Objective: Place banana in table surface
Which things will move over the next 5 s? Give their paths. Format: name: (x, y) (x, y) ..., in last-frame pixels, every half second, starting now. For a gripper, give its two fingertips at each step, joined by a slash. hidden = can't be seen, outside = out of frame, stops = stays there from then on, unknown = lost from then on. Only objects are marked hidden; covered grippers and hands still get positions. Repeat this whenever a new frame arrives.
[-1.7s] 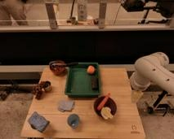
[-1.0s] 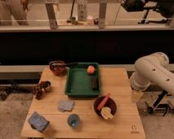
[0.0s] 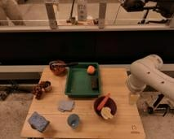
robot's right gripper: (131, 103)/(124, 83) (128, 104)/(120, 84) (123, 104)/(114, 85) (119, 104)/(110, 85) (116, 105)/(108, 86) (113, 106)/(106, 88) (112, 107)/(106, 89) (112, 109)/(106, 91) (116, 112)/(107, 93) (117, 117)/(108, 98) (117, 120)/(107, 100)

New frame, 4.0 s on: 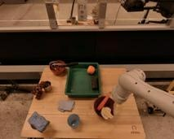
partly peeled banana: (107, 113) (107, 113) (106, 113) (106, 113) (106, 112) (105, 112) (105, 112) (105, 111) (106, 105) (108, 97) (111, 87)
orange carrot: (103, 102) (103, 102) (103, 102) (103, 102) (103, 102) (103, 102) (103, 102) (103, 103) (104, 105) stops
robot's right gripper: (116, 112)/(107, 93) (117, 117)/(108, 98) (117, 120)/(107, 100) (115, 120)/(106, 104) (110, 116)/(106, 110) (108, 113)/(107, 112) (106, 111)/(106, 110) (105, 110)/(105, 109) (107, 103)/(107, 102) (109, 91)/(108, 90) (112, 82)/(111, 81)

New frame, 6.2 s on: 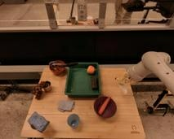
partly peeled banana: (122, 84) (122, 87) (123, 91) (123, 95) stops
robot's right gripper: (125, 81)/(123, 78) (132, 90)/(122, 78) (131, 93)/(119, 79) (128, 93)/(116, 79) stops

